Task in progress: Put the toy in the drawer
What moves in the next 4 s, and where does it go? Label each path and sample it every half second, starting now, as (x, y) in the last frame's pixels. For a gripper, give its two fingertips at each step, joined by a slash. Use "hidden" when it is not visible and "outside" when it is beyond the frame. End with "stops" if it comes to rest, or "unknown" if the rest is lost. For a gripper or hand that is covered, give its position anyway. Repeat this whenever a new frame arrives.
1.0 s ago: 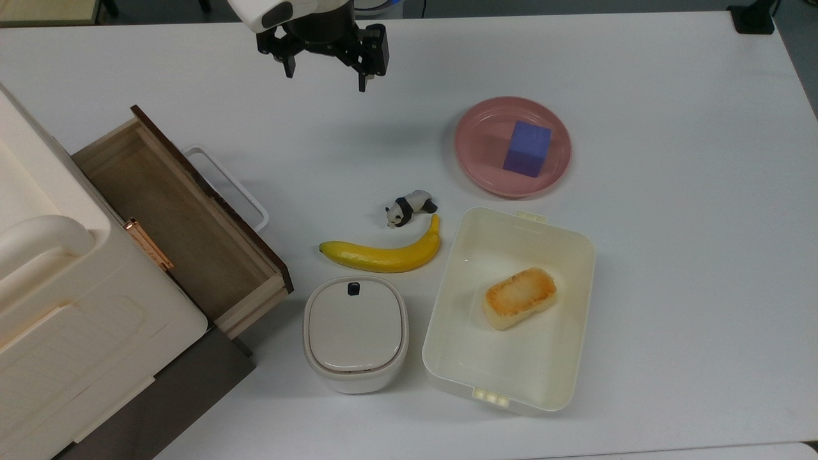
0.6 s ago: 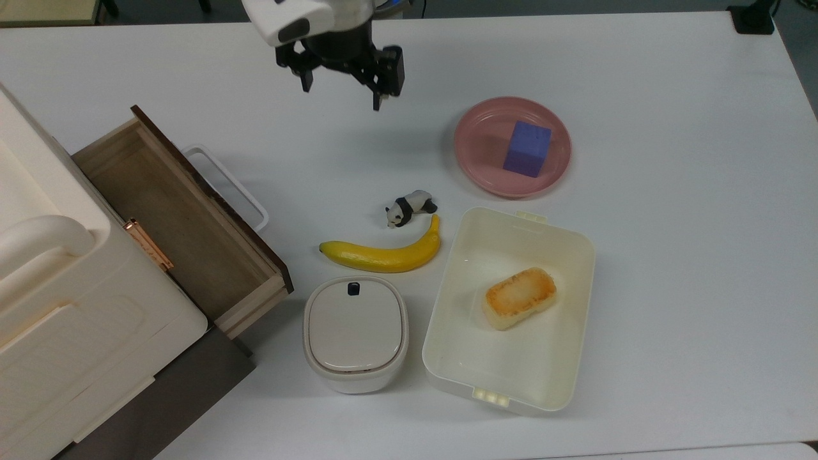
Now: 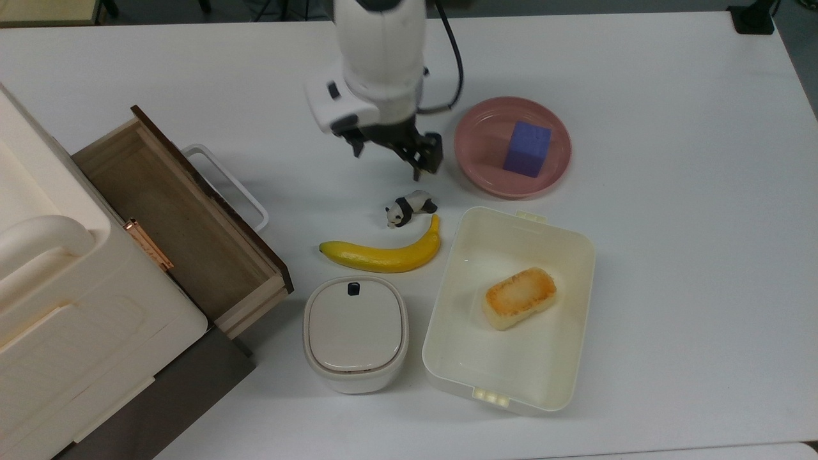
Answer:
panda toy: (410, 208) (410, 208) (414, 213) (367, 168) (237, 152) (131, 178) (144, 191) (137, 181) (135, 181)
gripper: (361, 153)/(415, 174) (391, 193)/(438, 212) (404, 210)/(426, 219) (362, 167)/(388, 175) (229, 151)/(257, 161) (126, 184)/(149, 198) (122, 185)/(170, 213) (220, 112)/(285, 130) (302, 61)/(372, 65)

